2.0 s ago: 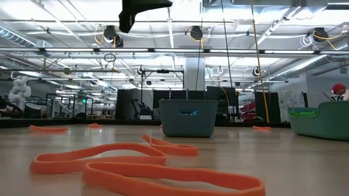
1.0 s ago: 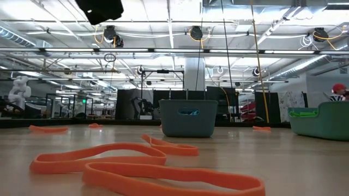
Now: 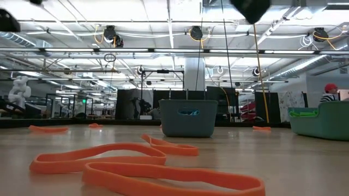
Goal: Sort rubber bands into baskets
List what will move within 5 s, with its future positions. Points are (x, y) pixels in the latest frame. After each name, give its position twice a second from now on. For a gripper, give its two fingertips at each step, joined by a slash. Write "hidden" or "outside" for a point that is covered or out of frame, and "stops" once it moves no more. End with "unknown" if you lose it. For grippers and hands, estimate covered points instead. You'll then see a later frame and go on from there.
orange rubber band: hidden hidden hidden hidden hidden (101, 18) (151, 1) (156, 1) (164, 1) (184, 2) (338, 16)
robot's left gripper: outside outside outside outside (22, 59)/(22, 59) (123, 6)/(123, 6) outside outside outside (142, 4)/outside (89, 81)/(91, 73)
robot's right gripper: outside outside outside/(188, 1) outside/(185, 5) outside/(182, 4) outside/(167, 11) outside/(164, 14) outside/(159, 4) outside outside outside

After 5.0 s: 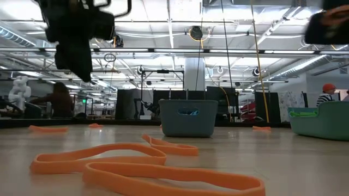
orange rubber band: (95, 126) (95, 126) (95, 126) (95, 126) (95, 126) (98, 123) (116, 97) (145, 56) (175, 15) (191, 2) (189, 2)
robot's left gripper: (89, 81)/(91, 73) (102, 98)/(107, 95) (92, 109)/(97, 108) (96, 123)/(101, 122) (94, 128)/(99, 128) (97, 128)/(98, 128) (114, 95)/(114, 95) (158, 25)/(158, 25) outside outside outside
robot's right gripper: outside outside outside outside outside outside outside outside/(228, 22) outside/(198, 3) outside/(197, 2) outside

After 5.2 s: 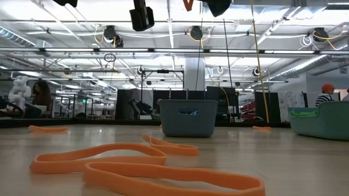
robot's left gripper: outside outside (173, 11)/outside (144, 35)/(147, 16) (137, 44)/(140, 28) (133, 49)/(137, 32) (123, 56)/(127, 41) (36, 28)/outside outside outside outside
robot's right gripper: outside outside (205, 5)/(205, 5) outside outside outside outside outside outside outside outside

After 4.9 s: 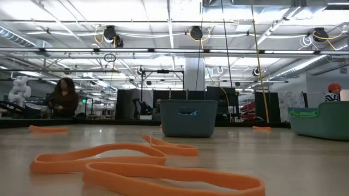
robot's left gripper: outside outside outside outside outside outside outside (167, 5)/outside (146, 13)/outside (133, 74)/(115, 44) (114, 115)/(83, 93)

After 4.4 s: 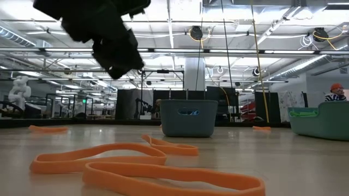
orange rubber band: (98, 158) (98, 158) (98, 158) (95, 157) (82, 155) (136, 11) hidden hidden hidden hidden hidden
robot's left gripper: (140, 65)/(125, 36) (108, 113)/(75, 89) (126, 120)/(104, 106) (128, 170)/(103, 174) (110, 163)/(109, 163) (160, 16)/(160, 15) outside outside outside stops

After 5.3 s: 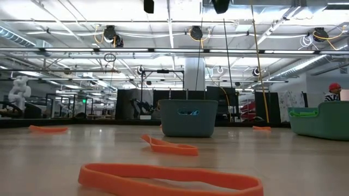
orange rubber band: (48, 129) (48, 129) (48, 129) (48, 129) (48, 129) (48, 129) (48, 129) (48, 129) (63, 123) (143, 40) (170, 7)
robot's left gripper: outside outside (142, 53)/(148, 36) (138, 73)/(144, 63) (91, 96)/(94, 92) (70, 104)/(71, 101) (69, 108)/(71, 108) (56, 131)/(61, 132) (60, 130)/(61, 130) (155, 38)/(155, 37) outside

